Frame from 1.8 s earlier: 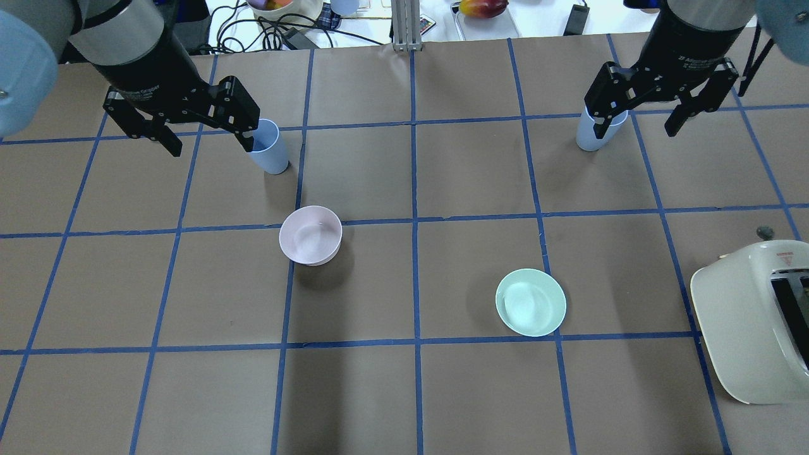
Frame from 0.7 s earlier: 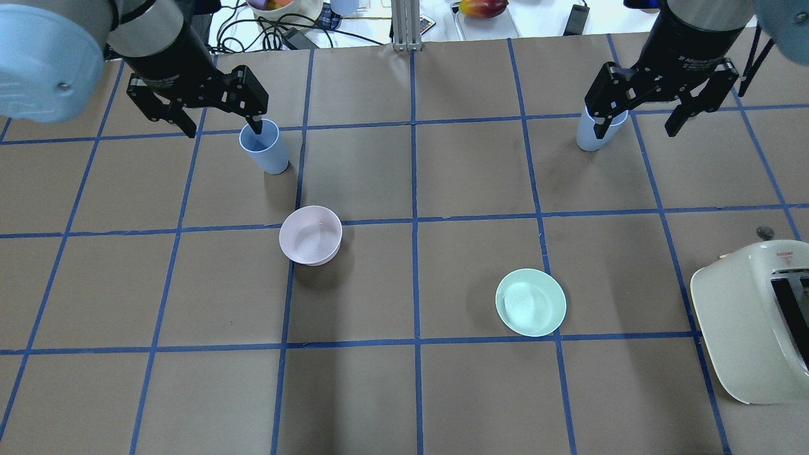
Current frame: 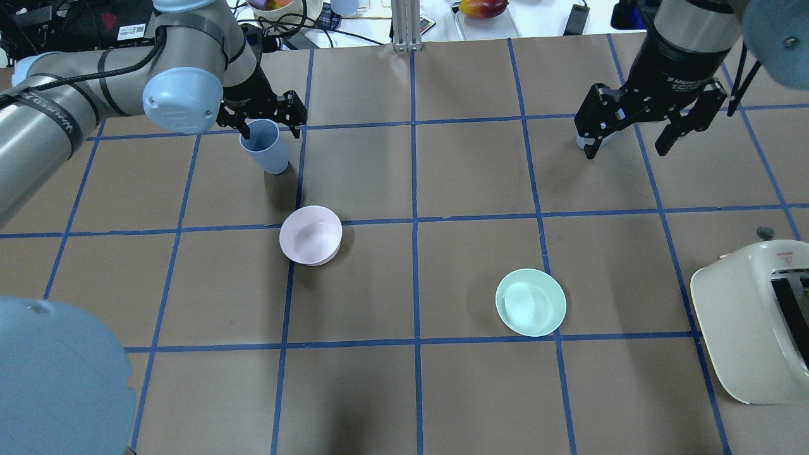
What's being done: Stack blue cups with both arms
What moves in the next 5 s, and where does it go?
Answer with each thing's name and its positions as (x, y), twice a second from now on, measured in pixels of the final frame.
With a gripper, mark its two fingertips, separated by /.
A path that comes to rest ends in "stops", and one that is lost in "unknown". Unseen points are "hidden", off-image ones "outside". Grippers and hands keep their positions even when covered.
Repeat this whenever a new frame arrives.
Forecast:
blue cup: (265, 147) (265, 147) (274, 148) (324, 148) (363, 151) (403, 153) (415, 154) stops
robot's left gripper: (248, 134)/(294, 133) (263, 140)/(302, 139) (282, 145)/(293, 144) (346, 138)/(348, 138) (419, 144)/(421, 144) (407, 144)/(436, 143) (342, 151)/(400, 150) (282, 189)/(343, 186) (221, 158)/(283, 153) (217, 169)/(280, 164) (216, 168)/(279, 162)
robot's right gripper: (590, 154)/(655, 151) (574, 166)/(638, 161) (576, 153)/(642, 147) (577, 148)/(643, 143) (577, 149)/(643, 144) (581, 146)/(647, 140) (603, 129)/(668, 128) (612, 96)/(669, 96) (612, 88)/(663, 85) (608, 95)/(656, 93) (605, 105)/(652, 104)

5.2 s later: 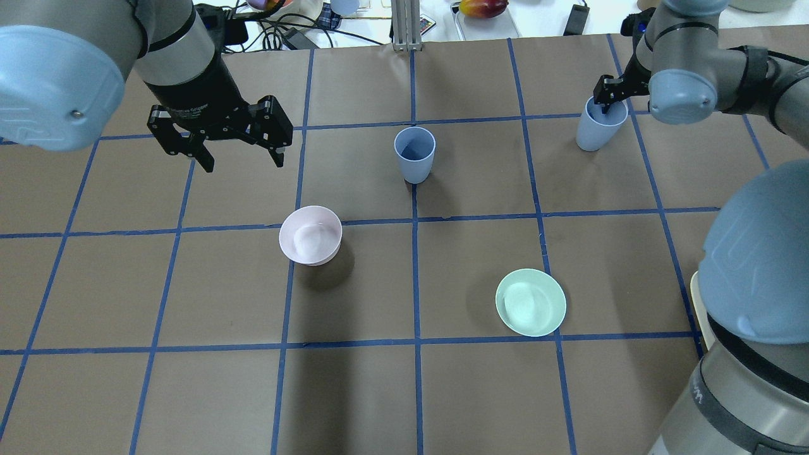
blue cup: (600, 123) (600, 120) (590, 112) (513, 94) (455, 96) (433, 108) (422, 113) (414, 136) stops
robot's right gripper: (605, 107)/(651, 106) (615, 113)/(634, 112) (613, 103)/(616, 103) (545, 81)/(547, 82) (468, 95)/(471, 96) (450, 106)/(452, 107) (443, 111)/(446, 112) (440, 113)/(445, 115) (439, 93)/(474, 102) (521, 67)/(576, 74) (573, 86)/(635, 94)

